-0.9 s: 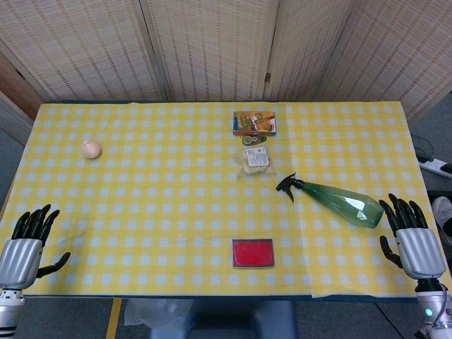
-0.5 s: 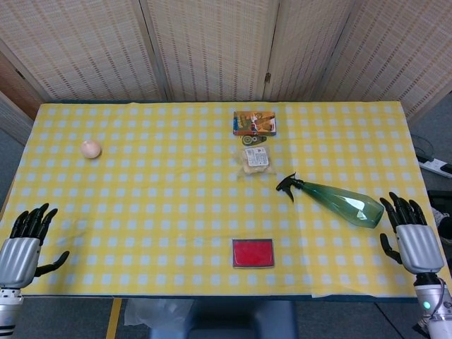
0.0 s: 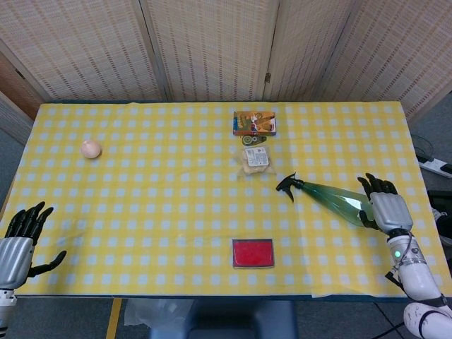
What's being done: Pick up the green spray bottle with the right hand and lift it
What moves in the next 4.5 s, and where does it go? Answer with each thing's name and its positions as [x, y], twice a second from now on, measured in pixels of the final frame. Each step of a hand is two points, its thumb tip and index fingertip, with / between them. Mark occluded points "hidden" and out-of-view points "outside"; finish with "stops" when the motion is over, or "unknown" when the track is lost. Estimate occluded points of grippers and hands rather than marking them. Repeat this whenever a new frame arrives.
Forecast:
green spray bottle: [339, 201] [339, 201] [339, 201] [336, 201] [321, 191] [297, 179] [286, 184] [296, 191] [302, 196] [305, 195]
left robot hand: [65, 252]/[52, 208] [62, 251]/[48, 207] [60, 250]/[45, 206] [59, 250]/[44, 205] [59, 249]/[44, 205] [58, 249]/[44, 205] [57, 249]/[42, 205] [59, 250]/[44, 206] stops
right robot hand: [362, 212]/[359, 178] [336, 211]/[333, 177] [321, 209]/[319, 177] [315, 204]/[314, 177] [303, 193]/[303, 168] [286, 183]/[287, 159] [278, 188]/[283, 164] [290, 196]/[295, 170] [297, 203]/[304, 168] [312, 205]/[321, 167]

